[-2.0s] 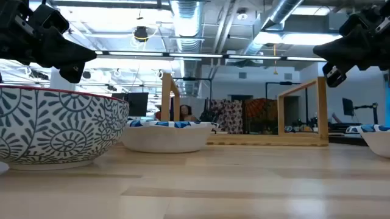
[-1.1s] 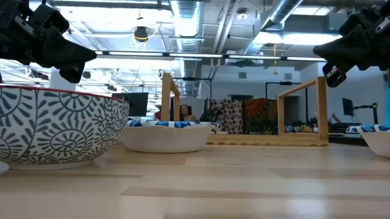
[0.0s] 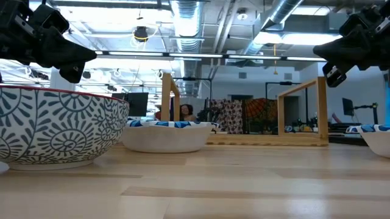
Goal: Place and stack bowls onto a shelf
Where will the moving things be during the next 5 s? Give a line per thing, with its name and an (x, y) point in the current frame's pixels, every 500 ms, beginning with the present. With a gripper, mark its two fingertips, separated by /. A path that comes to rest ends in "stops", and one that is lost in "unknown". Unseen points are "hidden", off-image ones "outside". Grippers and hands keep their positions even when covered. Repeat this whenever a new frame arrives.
white paper bowl with blue rim: (383, 141) (383, 141) (383, 141) (383, 141) (383, 141) (383, 132) (384, 123) (380, 125) (335, 94) (260, 75) (254, 111)
robot's right gripper: (316, 52)/(314, 54) (316, 52)/(314, 54) (314, 50)/(313, 52) outside outside outside outside outside outside (253, 45)/(253, 45) (260, 110)/(260, 110)

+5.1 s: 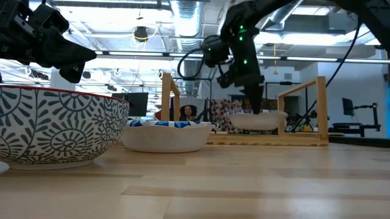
white paper bowl with blue rim: (256, 120) (266, 127) (269, 131) stops
robot's left gripper: (94, 55)/(94, 55) (94, 55)/(94, 55) (94, 55)/(94, 55) (94, 55)/(94, 55) (94, 55)/(94, 55) (95, 48)/(95, 48) (109, 25)/(109, 23) (112, 88)/(117, 85) (111, 116)/(116, 115) (107, 127)/(111, 126) (112, 106)/(112, 106)
robot's right gripper: (261, 113)/(261, 113) (266, 120)/(267, 120) (269, 120)/(271, 119) (254, 90)/(259, 93) outside outside outside outside outside outside outside

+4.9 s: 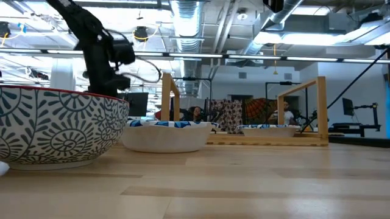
red patterned bowl: hidden (108, 47) (186, 2) (229, 52) (218, 102) (211, 113) (203, 123) (200, 128) stops
robot's left gripper: (110, 117)/(110, 117) (117, 27)/(117, 27) outside (239, 53)/(239, 53) (220, 111)/(220, 111) (209, 126)/(209, 126) (208, 124)/(211, 125) (217, 96)/(224, 94) (221, 17)/(228, 8) outside outside

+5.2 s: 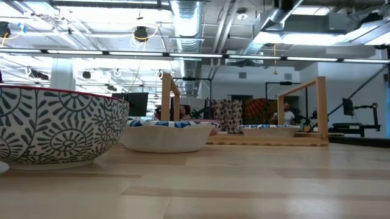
white paper bowl with blue rim: (166, 136) (166, 136) (166, 136) (165, 136) (164, 135) (173, 131) (214, 117) (255, 103) (279, 101) (276, 117) (276, 118)
robot's right gripper: outside (211, 10)/(205, 35) (197, 106)/(185, 105) (200, 125)/(188, 120) (198, 129)/(192, 125) (199, 127)/(197, 126) (256, 55)/(256, 55) (279, 72)/(279, 72) (282, 95)/(282, 95) (276, 111)/(276, 110) (270, 112)/(271, 110)

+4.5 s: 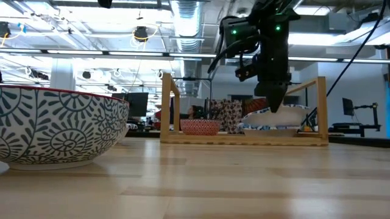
white paper bowl with blue rim: (276, 117) (276, 118) (275, 118) (275, 120) (275, 124) (275, 128) stops
blue floral bowl with red rim: (55, 127) (55, 127) (55, 127) (55, 127) (55, 127) (55, 127) (55, 127) (55, 127) (55, 127) (55, 127) (76, 97)
robot's left gripper: outside outside outside outside outside outside outside outside (126, 3)/outside (58, 76)/(58, 60) (47, 117)/(46, 108)
robot's right gripper: (276, 111)/(276, 110) (270, 112)/(271, 110) (265, 111)/(268, 103) (287, 96)/(292, 93) (290, 107)/(290, 107) (286, 105)/(287, 105) (276, 42)/(276, 42) outside outside outside outside/(261, 1)

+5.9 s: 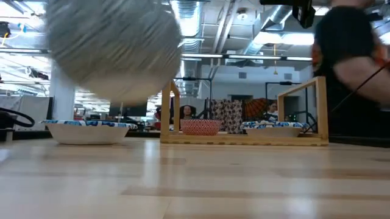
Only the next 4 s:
blue floral bowl with red rim: (114, 44) (170, 41) (204, 53) (204, 85) (204, 112) (202, 113) (201, 114) (200, 116) (200, 117)
robot's left gripper: (124, 67)/(124, 67) (193, 30)/(193, 30) (191, 52)/(191, 52) (197, 89)/(197, 89) (193, 103)/(193, 103) (193, 104)/(193, 104) (192, 104)/(193, 103) (195, 98)/(199, 97) (198, 99)/(199, 99)
robot's right gripper: outside/(261, 2) (255, 3)/(256, 6) (253, 8)/(253, 10) stops

